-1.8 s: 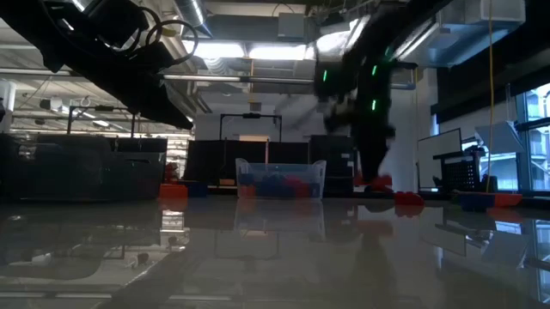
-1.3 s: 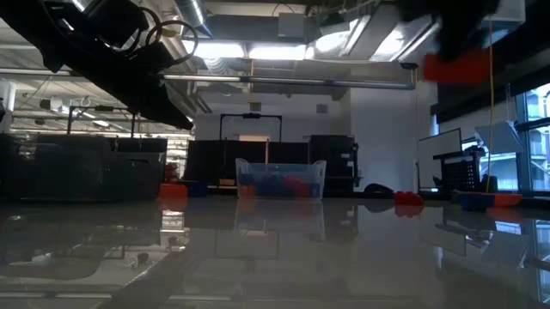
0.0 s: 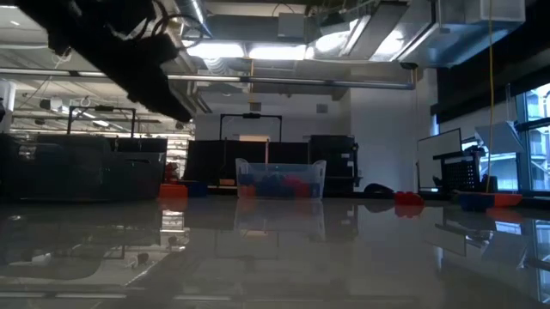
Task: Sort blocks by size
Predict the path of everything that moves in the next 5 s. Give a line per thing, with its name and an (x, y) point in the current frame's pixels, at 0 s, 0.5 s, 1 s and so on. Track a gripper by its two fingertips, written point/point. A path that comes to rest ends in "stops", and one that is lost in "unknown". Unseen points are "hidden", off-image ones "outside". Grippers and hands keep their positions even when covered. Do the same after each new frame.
blue block: (193, 189) (193, 189) (193, 189) (193, 189) (196, 177) (221, 88) (248, 18) (255, 2) (260, 1) (291, 2) (315, 3)
robot's left gripper: (188, 121)/(189, 121) (175, 122)/(180, 122) (195, 153)/(198, 156) (191, 188)/(192, 193) (196, 185)/(195, 187) (224, 94)/(223, 92) (264, 1)/outside outside outside outside (186, 42)/(182, 36)
robot's right gripper: outside (415, 44)/(427, 55) (368, 101)/(388, 95) (359, 114)/(378, 108) (345, 129)/(363, 130) (311, 98)/(323, 103) (259, 41)/(269, 53) outside/(260, 6) outside outside (336, 5)/(336, 13)

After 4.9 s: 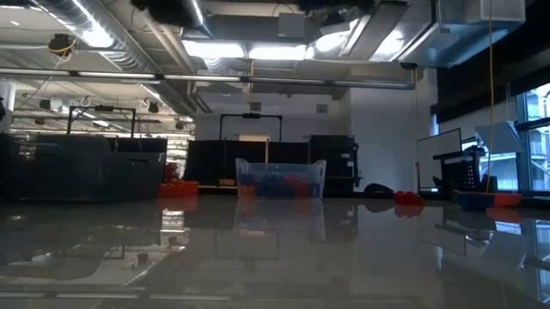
red-orange block: (181, 188) (181, 188) (181, 188) (181, 188) (181, 188) (181, 188) (184, 188) (189, 183) (198, 152) (219, 98) (241, 43)
robot's left gripper: (196, 30)/(191, 24) (189, 56)/(186, 51) (187, 61)/(185, 57) (185, 80)/(184, 78) (190, 134)/(196, 135) (182, 171)/(190, 174) (184, 186)/(191, 188) (190, 186)/(192, 187) (196, 147)/(198, 147) (229, 75)/(227, 71) (250, 16)/(246, 9)
robot's right gripper: outside/(306, 0) (542, 28)/(540, 43) outside outside outside outside outside outside outside outside/(452, 6) (315, 27)/(329, 38)

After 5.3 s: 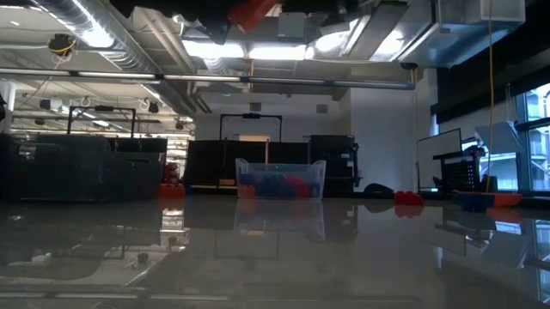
red-orange block: (253, 10) (253, 10) (252, 11) (292, 7) hidden hidden hidden hidden hidden hidden hidden
robot's left gripper: (250, 9)/(246, 2) (251, 8)/(246, 0) (250, 9)/(245, 1) (237, 35)/(227, 20) (207, 70)/(199, 58) (203, 75)/(196, 64) (203, 75)/(196, 65) (204, 75)/(196, 65) (204, 75)/(197, 65) (199, 91)/(200, 89) (169, 130)/(177, 132)
robot's right gripper: outside/(283, 8) outside/(260, 5) (252, 1)/(256, 8) outside/(282, 3) outside outside outside outside outside (393, 37)/(404, 54) (356, 76)/(374, 78)

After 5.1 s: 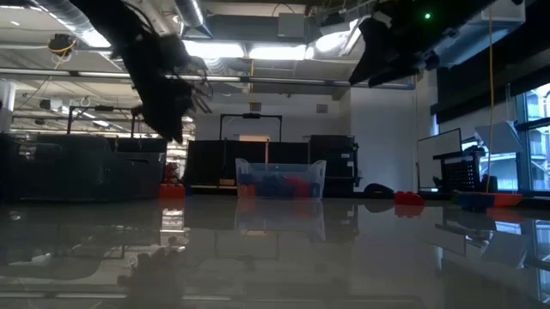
blue block: (181, 190) (181, 190) (195, 190) (199, 191) (202, 192) (211, 192) stops
robot's left gripper: (171, 141)/(179, 142) (180, 176)/(187, 178) (199, 185)/(205, 184) (200, 175)/(200, 178) (200, 185)/(195, 188) (219, 183)/(214, 187) (233, 137)/(227, 138) (223, 132)/(218, 131) (208, 158)/(198, 159) (218, 167)/(207, 175) (216, 194)/(207, 201)
robot's right gripper: (352, 81)/(369, 84) (343, 83)/(358, 88) (338, 89)/(354, 92) (338, 92)/(354, 94) (332, 85)/(348, 90) (332, 86)/(348, 90) (332, 85)/(348, 89) (332, 86)/(347, 89) (330, 86)/(344, 91) stops

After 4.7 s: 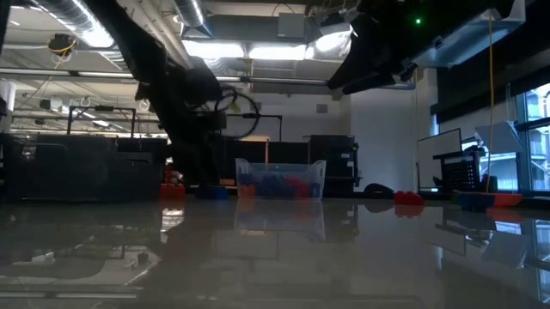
blue block: (211, 192) (209, 192) (215, 156) (221, 119) (233, 83) (244, 46) (247, 27) (245, 19) (257, 12) (328, 11) (399, 10)
robot's left gripper: (216, 181)/(206, 188) (210, 198)/(203, 202) (205, 187)/(202, 188) (232, 112)/(227, 110) (247, 75)/(242, 69) (249, 49)/(245, 41) (252, 19)/(247, 8) (253, 8)/outside (253, 8)/outside (240, 22)/(230, 4) (209, 34)/(202, 20)
robot's right gripper: (330, 87)/(344, 92) (326, 85)/(341, 90) (326, 85)/(339, 91) (324, 83)/(337, 89) (324, 83)/(336, 88) (311, 57)/(320, 70) (270, 8)/(278, 30) outside/(246, 1) outside outside outside

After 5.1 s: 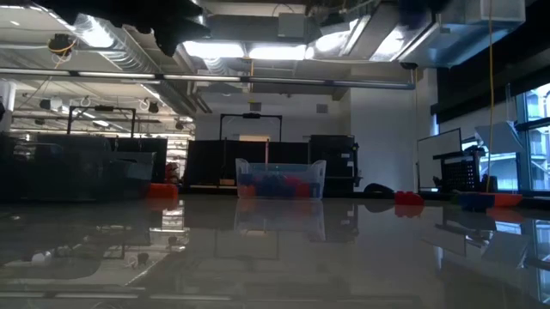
orange block: (162, 191) (162, 191) (162, 191) (162, 191) (162, 191) (162, 191) (162, 191) (164, 187) (194, 140) (242, 67) (245, 61)
robot's left gripper: (208, 31)/(200, 15) (194, 8)/outside (193, 36)/(185, 22) (194, 46)/(189, 33) (186, 114)/(193, 113) (181, 158)/(181, 161) (172, 189)/(167, 193) (167, 194)/(164, 196) (212, 135)/(211, 137) (251, 60)/(249, 55) (254, 29)/(249, 19)
robot's right gripper: outside outside/(532, 3) outside outside (470, 4)/(472, 36) (404, 56)/(417, 59) (398, 77)/(412, 74) (401, 82)/(413, 80) (383, 75)/(396, 68) (335, 101)/(349, 97) (278, 46)/(286, 63)

